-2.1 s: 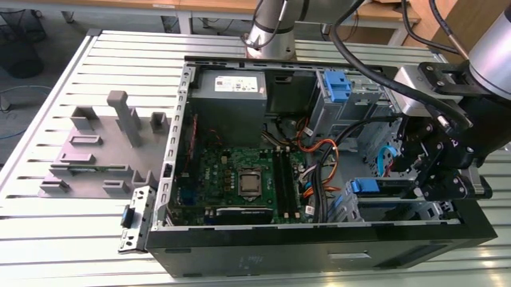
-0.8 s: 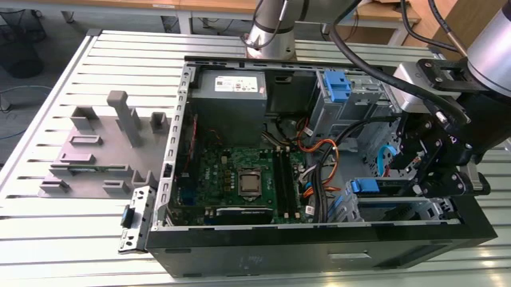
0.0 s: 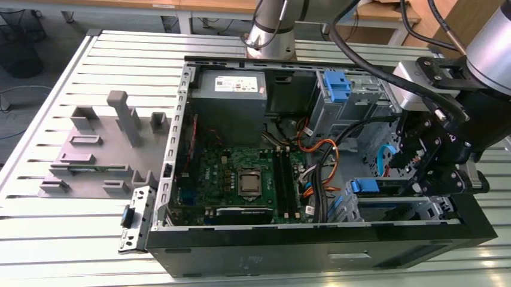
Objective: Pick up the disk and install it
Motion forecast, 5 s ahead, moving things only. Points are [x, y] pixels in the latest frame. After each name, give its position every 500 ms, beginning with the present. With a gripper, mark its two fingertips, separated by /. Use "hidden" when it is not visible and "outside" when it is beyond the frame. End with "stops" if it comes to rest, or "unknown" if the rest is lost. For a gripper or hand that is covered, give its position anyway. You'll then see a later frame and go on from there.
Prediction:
gripper: [401, 167]/[412, 192] [402, 166]/[413, 191] [402, 166]/[413, 191] [402, 165]/[414, 191] [402, 165]/[414, 191] [404, 164]/[415, 189] [405, 161]/[417, 187] [406, 160]/[417, 186] [405, 159]/[417, 185] stops

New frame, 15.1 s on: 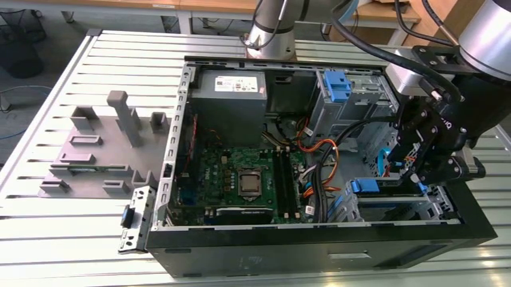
gripper: [399, 160]/[410, 184] [399, 160]/[410, 184] [399, 160]/[410, 184] [399, 160]/[410, 184] [401, 166]/[407, 179] [403, 171]/[405, 174] stops

